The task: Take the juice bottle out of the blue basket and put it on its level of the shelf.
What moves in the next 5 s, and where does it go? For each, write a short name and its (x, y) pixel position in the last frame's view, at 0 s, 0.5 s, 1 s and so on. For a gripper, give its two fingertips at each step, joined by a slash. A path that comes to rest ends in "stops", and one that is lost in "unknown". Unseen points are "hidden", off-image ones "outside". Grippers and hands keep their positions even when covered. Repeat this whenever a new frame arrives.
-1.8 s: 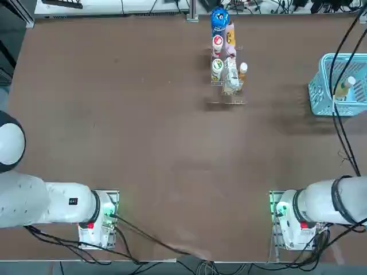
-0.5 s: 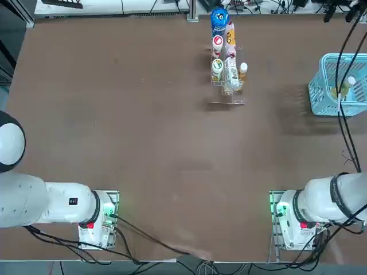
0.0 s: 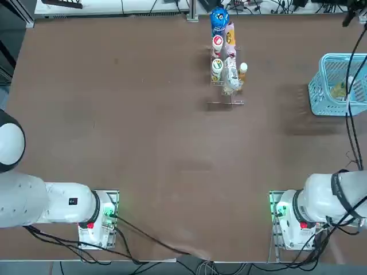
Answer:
right gripper: (345, 26)/(366, 27) (358, 44)/(366, 49) (355, 54)/(366, 60) (352, 64)/(366, 72) (348, 69)/(366, 78) (345, 70)/(363, 78) (343, 71)/(361, 80) (342, 73)/(360, 82) (341, 76)/(358, 84) (341, 78)/(358, 87) (342, 80)/(357, 89)

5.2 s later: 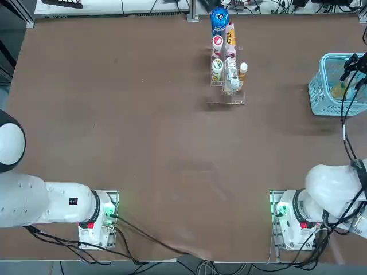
yellow juice bottle with white cap: (343, 88) (343, 88) (343, 88) (343, 88) (346, 85) (357, 77) (361, 57) (346, 41) (321, 38) (293, 37) (280, 38)
right gripper: (342, 80)/(357, 89) (342, 81)/(356, 89) (342, 82)/(354, 89) (342, 83)/(353, 88) (344, 81)/(355, 87) outside outside (345, 26)/(355, 29) (324, 27)/(333, 27) (295, 28)/(303, 25) (281, 31)/(289, 26)

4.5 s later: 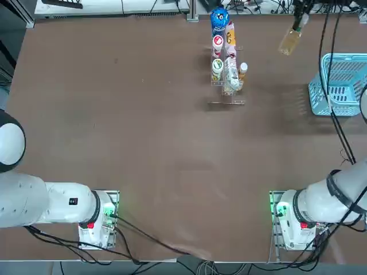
yellow juice bottle with white cap: (293, 37) (280, 38) (266, 39) (254, 39) (247, 46) (245, 50) (243, 53) (243, 54) (242, 55) stops
right gripper: (295, 28)/(303, 25) (281, 31)/(289, 26) (268, 34)/(275, 27) (256, 35)/(263, 28) (249, 42)/(256, 35) (246, 46)/(252, 40) (244, 49)/(250, 42) (243, 50)/(250, 44) (243, 52)/(249, 45) stops

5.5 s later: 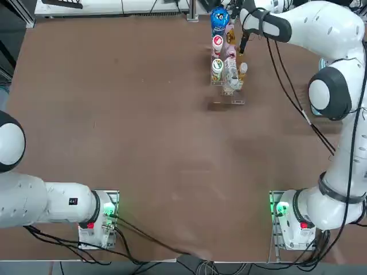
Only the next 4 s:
right gripper: (241, 53)/(247, 41) (246, 45)/(251, 30) (255, 32)/(262, 17) (265, 21)/(278, 11) (278, 13)/(296, 8) (295, 13)/(315, 9) (298, 16)/(319, 14) (304, 19)/(326, 18) (307, 20)/(329, 19)

